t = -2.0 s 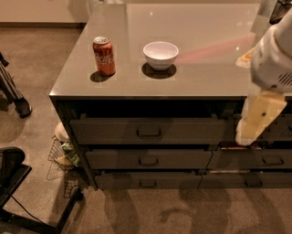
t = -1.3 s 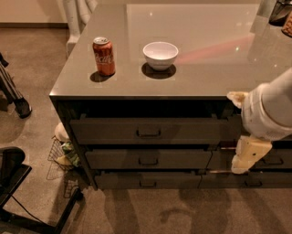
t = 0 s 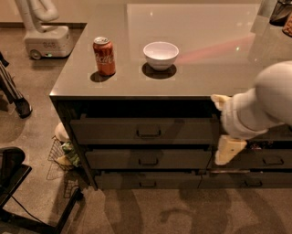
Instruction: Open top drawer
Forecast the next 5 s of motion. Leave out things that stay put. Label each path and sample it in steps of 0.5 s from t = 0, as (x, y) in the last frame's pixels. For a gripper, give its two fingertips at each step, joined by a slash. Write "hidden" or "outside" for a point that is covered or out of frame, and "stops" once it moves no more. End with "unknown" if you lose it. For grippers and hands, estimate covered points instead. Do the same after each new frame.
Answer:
grey top drawer: (149, 130) (149, 130) (149, 130) (149, 130) (149, 129) (149, 128) (149, 128) (149, 128) (149, 131) (149, 134) (149, 138)
robot gripper: (213, 97)/(220, 162) (194, 106)/(203, 162) (184, 110)/(195, 160) (179, 113)/(190, 156) (179, 116)/(185, 146) (178, 119)/(182, 140) (179, 122)/(182, 138) (180, 126)/(182, 137) (189, 129)/(191, 138) (203, 133)/(206, 141) (216, 136)/(220, 144)

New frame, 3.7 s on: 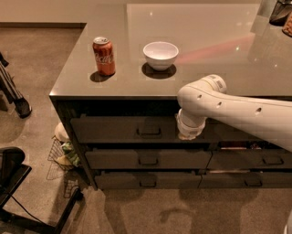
grey top drawer: (149, 128) (149, 132) (149, 135) (149, 138) stops
robot gripper: (180, 127)/(182, 136) (193, 130)/(196, 139) (207, 134)/(211, 142) (221, 138)/(226, 146) (226, 139)/(231, 147) (212, 128)/(221, 158) (206, 119)/(220, 169) (202, 116)/(219, 177) (194, 122)/(208, 175) (186, 124)/(197, 171) (183, 130)/(190, 165)

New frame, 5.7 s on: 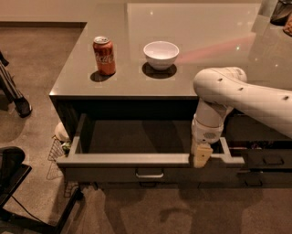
grey top drawer: (150, 150) (150, 157) (150, 161) stops
robot gripper: (193, 154)/(198, 166) (210, 167)/(214, 172) (220, 174)/(224, 179) (204, 164)/(210, 178) (188, 154)/(197, 176) (177, 150)/(188, 176) (180, 160)/(188, 176) (181, 160)/(188, 175) (181, 160)/(188, 175) (180, 160)/(186, 171) (180, 159)/(183, 161)

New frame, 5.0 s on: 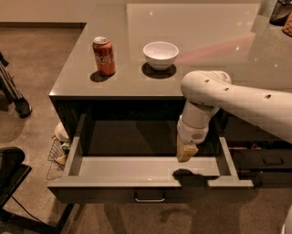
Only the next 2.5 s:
grey top drawer: (150, 161) (150, 161) (150, 161) (150, 168) (150, 172) (150, 172)
robot gripper: (180, 159)/(183, 161) (178, 165)/(182, 167) (176, 176)/(179, 179) (175, 185)/(179, 188) (177, 191)/(181, 193) (177, 190)/(181, 194)

